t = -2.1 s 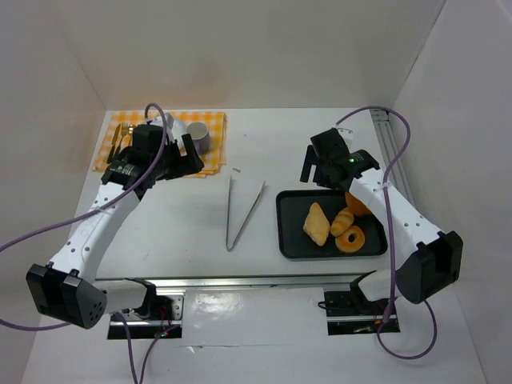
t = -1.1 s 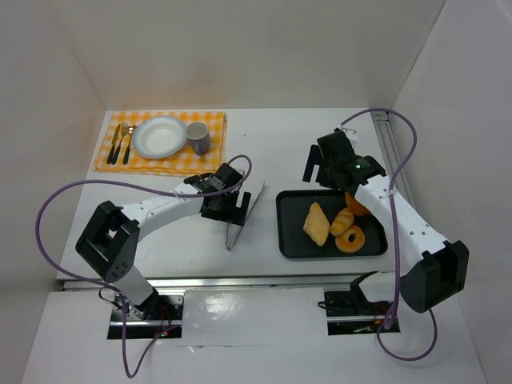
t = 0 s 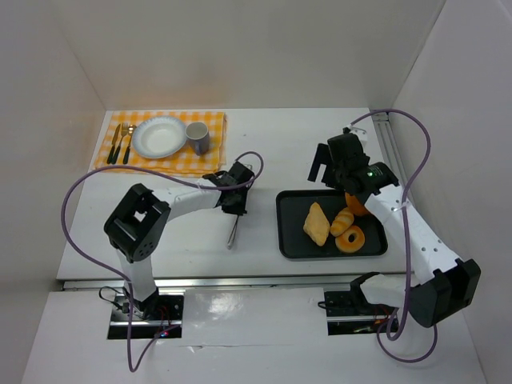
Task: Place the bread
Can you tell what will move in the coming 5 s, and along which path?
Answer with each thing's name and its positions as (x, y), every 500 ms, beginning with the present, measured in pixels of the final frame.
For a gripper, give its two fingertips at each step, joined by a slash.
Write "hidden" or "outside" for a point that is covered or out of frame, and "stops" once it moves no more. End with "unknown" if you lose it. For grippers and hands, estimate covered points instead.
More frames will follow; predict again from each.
metal tongs: (240, 210) (258, 207) (284, 223) (306, 222) (316, 224) (315, 225) (307, 224) (266, 204) (240, 175) (148, 136) (154, 145)
small striped bread roll: (342, 222) (342, 222) (342, 222) (342, 222) (342, 222) (340, 221) (334, 218) (296, 194) (268, 159) (149, 111) (158, 136)
large croissant: (317, 224) (317, 224) (317, 224) (317, 224) (317, 224) (315, 224) (311, 223) (290, 215) stops
round crumb-topped bun: (365, 198) (365, 198) (365, 198) (365, 198) (365, 198) (364, 198) (362, 199) (353, 203) stops
robot's left gripper: (240, 213)/(241, 213) (262, 208)/(266, 209) (277, 226)/(289, 233) (303, 220)/(317, 229) (306, 222)/(319, 230) (311, 225)/(320, 231) (305, 227)/(307, 228) (264, 206)/(267, 208) (237, 174)/(240, 174) (148, 138)/(151, 136) (153, 151)/(159, 147)
robot's right gripper: (314, 174)/(343, 182) (320, 166)/(349, 174) (352, 139)/(384, 153) (366, 135)/(400, 151) (368, 137)/(402, 152) (367, 137)/(401, 152) (367, 137)/(401, 152) (363, 138)/(396, 153) (362, 138)/(396, 153) (355, 142)/(388, 155) (350, 142)/(384, 154)

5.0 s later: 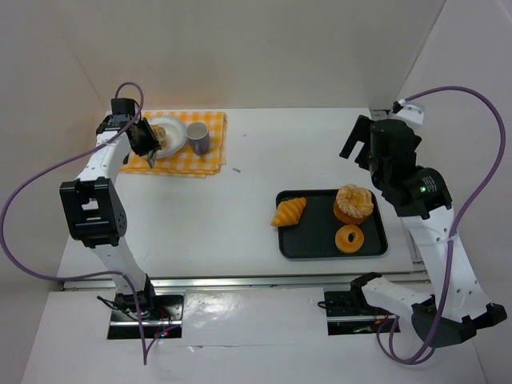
metal tongs: (154, 146) (151, 136) (193, 151) (260, 200) (267, 218) (271, 219) (269, 222) (262, 209) (185, 140) (136, 138) (143, 147)
large croissant: (289, 212) (289, 212) (289, 212) (289, 212) (290, 212) (294, 214) (295, 212) (284, 194) (198, 110) (131, 115) (139, 132)
robot's left gripper: (153, 151)/(159, 147) (144, 144)/(157, 137) (203, 150)/(216, 149) (255, 200)/(269, 207) (256, 214)/(271, 224) (263, 215)/(277, 226) (262, 221)/(272, 229) (267, 214)/(267, 214) (191, 142)/(192, 142) (139, 137)/(139, 136) (146, 147)/(146, 146)
robot's right gripper: (350, 142)/(383, 154) (349, 142)/(382, 154) (346, 146)/(378, 157) (344, 146)/(376, 157) (344, 146)/(376, 157) (344, 148)/(376, 159) stops

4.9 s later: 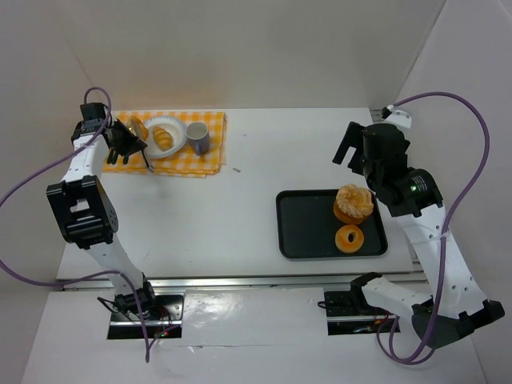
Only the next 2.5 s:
metal tongs: (142, 146) (147, 144) (149, 131) (195, 157) (238, 204) (243, 206)
large croissant: (138, 130) (141, 138) stops
robot's left gripper: (145, 146)/(145, 145) (146, 154)/(154, 147) (140, 132)/(148, 125) (213, 163)/(222, 162) (229, 205)/(249, 209) (213, 151)/(240, 154)
robot's right gripper: (342, 149)/(374, 160) (340, 149)/(372, 160) (339, 149)/(371, 159) (339, 149)/(370, 159) (341, 150)/(373, 161) (329, 158)/(360, 166)

